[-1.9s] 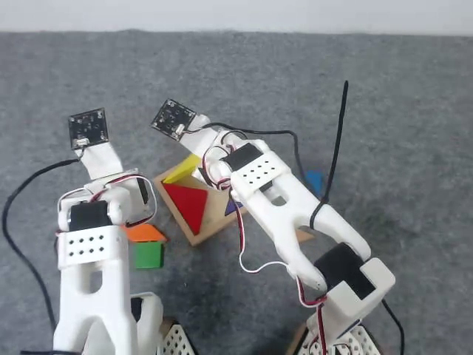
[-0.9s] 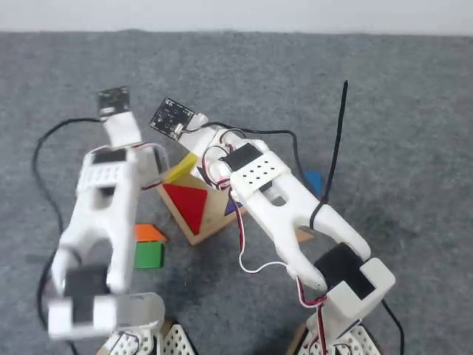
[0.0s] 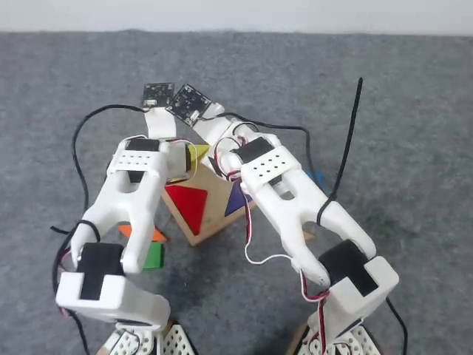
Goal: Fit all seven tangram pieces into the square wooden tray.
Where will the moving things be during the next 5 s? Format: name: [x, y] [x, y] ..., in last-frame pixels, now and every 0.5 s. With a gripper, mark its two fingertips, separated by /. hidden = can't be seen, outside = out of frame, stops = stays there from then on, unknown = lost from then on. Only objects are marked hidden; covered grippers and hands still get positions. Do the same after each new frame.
large yellow triangle: [195, 161] [201, 167] [202, 169] [202, 169] [202, 169] [202, 169] [202, 171] hidden hidden [206, 156] [209, 153]
square wooden tray: [208, 192] [208, 192] [208, 192] [208, 192] [208, 192] [208, 192] [208, 192] [208, 192] [208, 192] [205, 197] [203, 200]
purple triangle: [238, 199] [238, 199] [238, 199] [238, 199] [238, 199] [238, 199] [238, 199] [238, 199] [238, 200] [231, 210] [228, 216]
left gripper: [167, 173]/[177, 173] [174, 174]/[184, 176] [117, 185]/[127, 182] [96, 199]/[106, 193] stops
right gripper: [205, 164]/[213, 154] [213, 164]/[220, 154] [209, 181]/[213, 166] [201, 174]/[202, 157] [198, 166]/[200, 149] [198, 169]/[200, 152] [198, 182]/[194, 163] [200, 174]/[197, 159] [203, 166]/[201, 153] [208, 163]/[206, 151] [209, 160]/[209, 149]

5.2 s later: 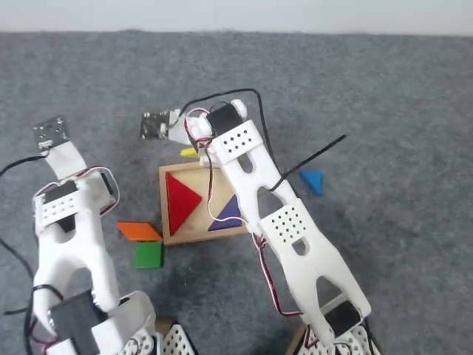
large yellow triangle: [208, 152] [210, 154] [211, 158] [206, 170] [194, 183] [193, 187] [192, 179] [196, 174] [201, 169] [204, 166] [203, 164]
left gripper: [95, 201]/[105, 196] [95, 201]/[105, 196] [94, 199]/[104, 194] [91, 188]/[100, 185] [90, 180]/[99, 177] stops
right gripper: [208, 158]/[209, 147] [208, 160]/[212, 149] [207, 164]/[213, 153] [202, 176]/[208, 166] [191, 188]/[197, 179] [190, 192]/[196, 183] [188, 185]/[193, 176] [192, 180]/[198, 170] [198, 176]/[203, 166] [201, 174]/[208, 163] [203, 173]/[210, 162]

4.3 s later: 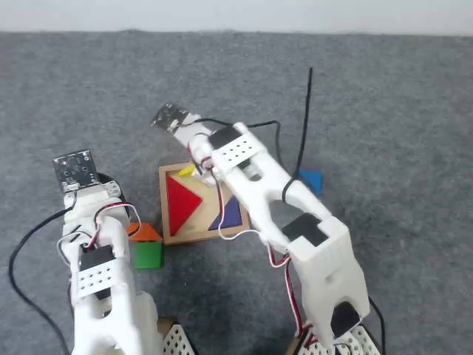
right gripper: [201, 174]/[207, 163] [202, 174]/[209, 162] [203, 173]/[211, 161] [204, 170]/[213, 158] [200, 153]/[208, 142] [201, 140]/[210, 131] [208, 144]/[216, 136] [206, 144]/[213, 136] [204, 152]/[211, 144] [199, 156]/[206, 148] [194, 159]/[200, 150]

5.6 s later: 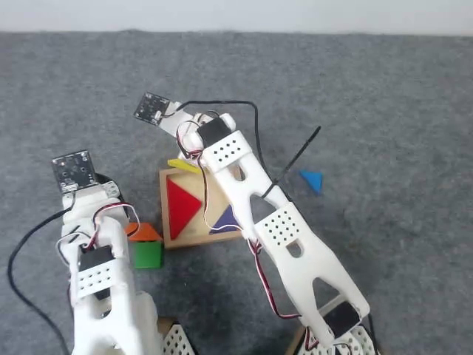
large yellow triangle: [194, 166] [201, 173] [215, 186] [215, 186] [215, 186] [210, 185] [201, 184] stops
right gripper: [189, 163]/[195, 154] [193, 167]/[198, 158] [199, 176]/[204, 168] [209, 182]/[214, 173] [219, 188]/[224, 179] [220, 195]/[224, 186] [207, 199]/[210, 190] [221, 192]/[224, 183] [274, 211]/[277, 199] [293, 249]/[292, 234] [293, 250]/[291, 234]

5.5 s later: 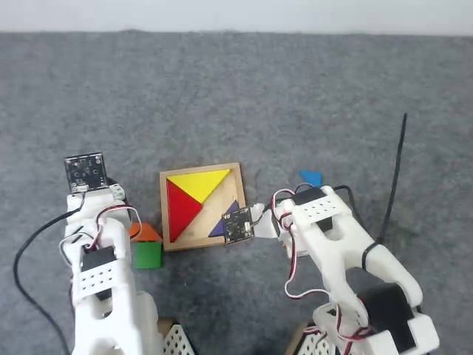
right gripper: [293, 251]/[290, 234] [293, 247]/[291, 231] [298, 248]/[299, 232] [310, 252]/[312, 236] [317, 256]/[321, 239] [315, 253]/[321, 238] [316, 252]/[322, 239] [316, 252]/[322, 239] [316, 251]/[322, 239] [316, 251]/[322, 239] [293, 245]/[298, 233]

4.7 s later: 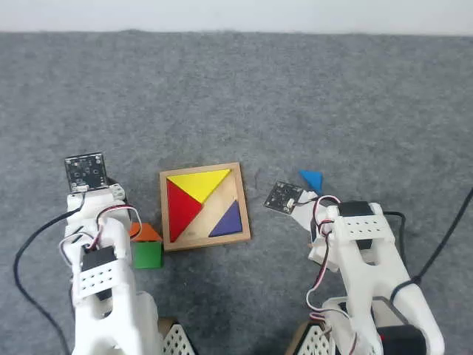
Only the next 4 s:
small tan triangle: [320, 245] hidden hidden hidden hidden hidden hidden [193, 232] hidden
left gripper: [92, 179]/[101, 177] [92, 179]/[101, 177] [92, 179]/[101, 177] [89, 180]/[98, 179] [84, 182]/[93, 180] stops
right gripper: [316, 251]/[322, 239] [278, 241]/[282, 229] [241, 231]/[242, 219] [205, 235]/[203, 223] [200, 240]/[198, 228] [201, 223]/[203, 211] [189, 234]/[191, 222] [199, 230]/[203, 219] [193, 241]/[195, 230]

